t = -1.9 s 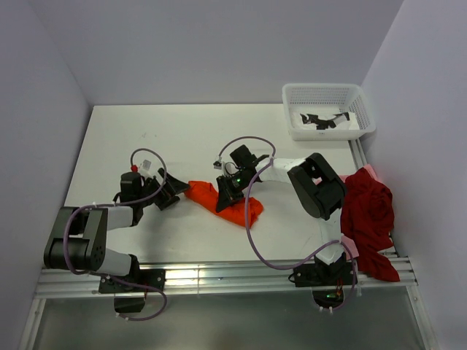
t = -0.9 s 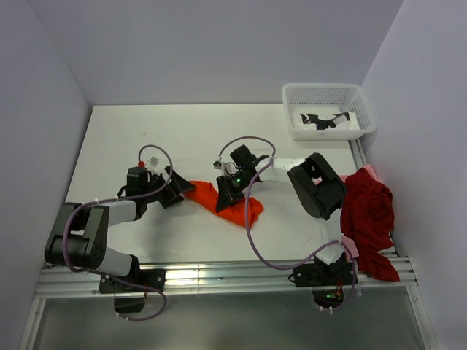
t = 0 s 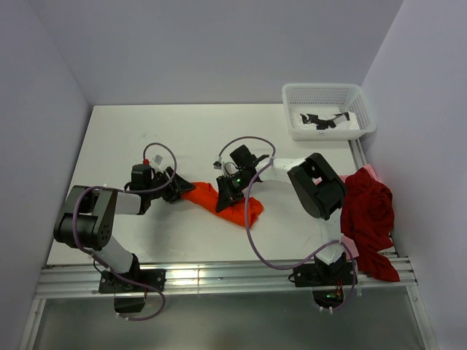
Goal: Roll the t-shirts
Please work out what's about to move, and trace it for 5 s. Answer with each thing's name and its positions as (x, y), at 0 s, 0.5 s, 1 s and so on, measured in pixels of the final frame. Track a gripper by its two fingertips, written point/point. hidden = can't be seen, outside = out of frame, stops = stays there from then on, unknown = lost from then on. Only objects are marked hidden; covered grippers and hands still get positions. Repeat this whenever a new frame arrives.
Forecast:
rolled orange t-shirt: (223, 203) (224, 205) (223, 205) (222, 206) (221, 206) (220, 205) (220, 205) (221, 203) (224, 199) (228, 190) (233, 192)
robot's left gripper: (189, 193)/(195, 187) (194, 191)/(194, 191) (192, 192)/(192, 192) (190, 194)/(190, 194) (188, 194)/(188, 194) (189, 195)/(189, 195) (189, 196)/(189, 196) (192, 195)/(192, 195) (197, 190)/(197, 190) (199, 179)/(199, 179) (204, 179)/(204, 179)
robot's right gripper: (218, 212)/(219, 212) (217, 213)/(220, 212) (224, 207)/(237, 205) (251, 204)/(267, 206) (253, 209)/(267, 216) (248, 211)/(261, 217) (246, 211)/(255, 215) (247, 210)/(251, 212) (249, 202)/(250, 202) (255, 189)/(257, 189) (260, 184)/(262, 185)

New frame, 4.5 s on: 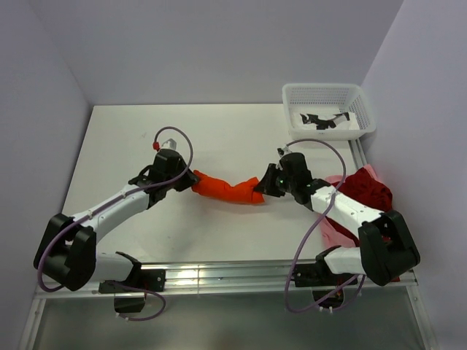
rolled orange t-shirt: (228, 190) (233, 192) (236, 193) (236, 193) (236, 193) (236, 193) (238, 179) (250, 137) (278, 111) (275, 119) (258, 125)
white plastic basket: (328, 111) (328, 111) (328, 111) (328, 111) (328, 111) (328, 111) (328, 111) (328, 111) (328, 111) (318, 114) (295, 120)
rolled white t-shirt with black print: (325, 121) (325, 121) (325, 121) (325, 121) (325, 121) (325, 121) (325, 121) (325, 121) (325, 121) (316, 124) (293, 130)
robot's left gripper: (199, 179)/(199, 179) (204, 179)/(204, 179) (203, 191)/(209, 187) (194, 191)/(205, 184) (197, 198)/(207, 190) (206, 195)/(208, 193) (208, 187)/(208, 187) (222, 123)/(222, 123) (260, 104)/(260, 104) (274, 114)/(274, 114) (235, 108)/(235, 108)
robot's right gripper: (255, 189)/(257, 189) (260, 184)/(262, 185) (266, 189)/(268, 190) (265, 190)/(267, 190) (265, 190)/(267, 190) (264, 190)/(266, 190) (265, 183)/(266, 184) (278, 126)/(280, 127) (302, 111)/(304, 113) (298, 123)/(299, 124) (256, 140)/(258, 141)

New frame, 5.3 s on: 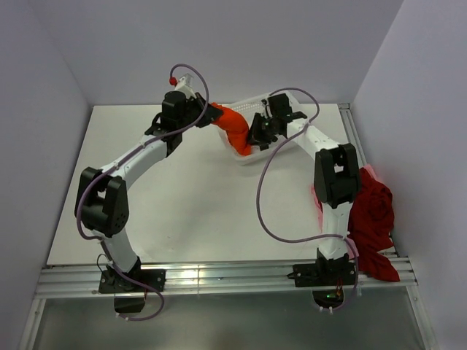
rolled orange t-shirt: (234, 128) (263, 112) (258, 115) (256, 112) (258, 114) (259, 117) (260, 119) (262, 120) (259, 126) (251, 125) (249, 125)
white plastic basket: (265, 127) (267, 127) (267, 127) (267, 127) (268, 127) (269, 127) (271, 127) (269, 128) (261, 133) (255, 133) (255, 133)
rolled white t-shirt with black print: (264, 138) (266, 137) (266, 137) (266, 137) (267, 137) (268, 138) (269, 138) (268, 139) (260, 145) (256, 145) (256, 145)
robot's left gripper: (222, 112)/(222, 112) (239, 117)/(239, 117) (233, 121)/(233, 121) (234, 117)/(234, 117) (234, 119)/(234, 119) (237, 124)/(237, 124) (239, 123)/(239, 123) (241, 122)/(241, 122) (235, 127)/(235, 127) (227, 129)/(227, 129) (228, 132)/(228, 132)
robot's right gripper: (244, 143)/(246, 144) (285, 101)/(286, 102) (276, 115)/(277, 116) (278, 106)/(280, 107) (277, 111)/(278, 112) (277, 114)/(278, 115) (278, 114)/(280, 115) (282, 119)/(284, 120) (283, 127)/(285, 128) (275, 117)/(276, 117) (272, 116)/(274, 117)

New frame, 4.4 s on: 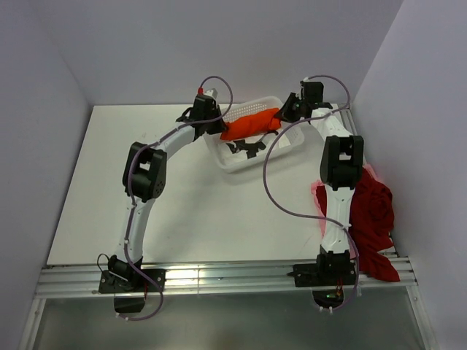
rolled orange t-shirt: (251, 125) (249, 125) (247, 125) (246, 126) (244, 127) stops
robot's left gripper: (226, 129)/(226, 129) (228, 132)/(228, 132) (221, 129)/(221, 129) (221, 132)/(223, 132) (216, 131)/(229, 127) (213, 128)/(224, 125) (226, 128)/(230, 127) (224, 135)/(225, 134) (220, 127)/(231, 123) (183, 115)/(201, 105) (165, 156)/(184, 143)
robot's right gripper: (276, 117)/(277, 118) (273, 116)/(274, 117) (269, 118)/(270, 119) (268, 121)/(270, 122) (265, 114)/(272, 117) (265, 112)/(269, 114) (261, 116)/(261, 116) (267, 118)/(267, 118) (268, 114)/(269, 114) (239, 104)/(252, 105) (208, 151)/(223, 146)

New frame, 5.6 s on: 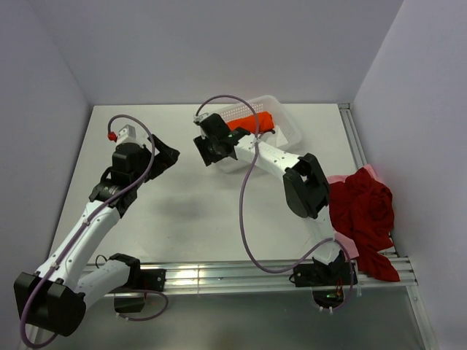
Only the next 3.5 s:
rolled orange t-shirt: (240, 127) (250, 120) (302, 120) (313, 110) (313, 105) stops
white plastic basket: (252, 133) (261, 126) (309, 125) (321, 115) (321, 111) stops
rolled white t-shirt with black print: (254, 144) (263, 137) (306, 136) (317, 126) (317, 121) stops
robot's left gripper: (159, 165)/(177, 152) (159, 169)/(177, 157) (160, 170)/(179, 158) (162, 172)/(181, 160) (163, 170)/(182, 158) (159, 167)/(177, 156) (158, 186)/(175, 179) (159, 194)/(176, 189)
robot's right gripper: (206, 162)/(216, 157) (223, 152)/(226, 150) (269, 137)/(273, 137) (276, 127)/(280, 126) (273, 113)/(291, 111) (279, 114)/(300, 114) (293, 165)/(312, 166) (292, 181)/(309, 183)

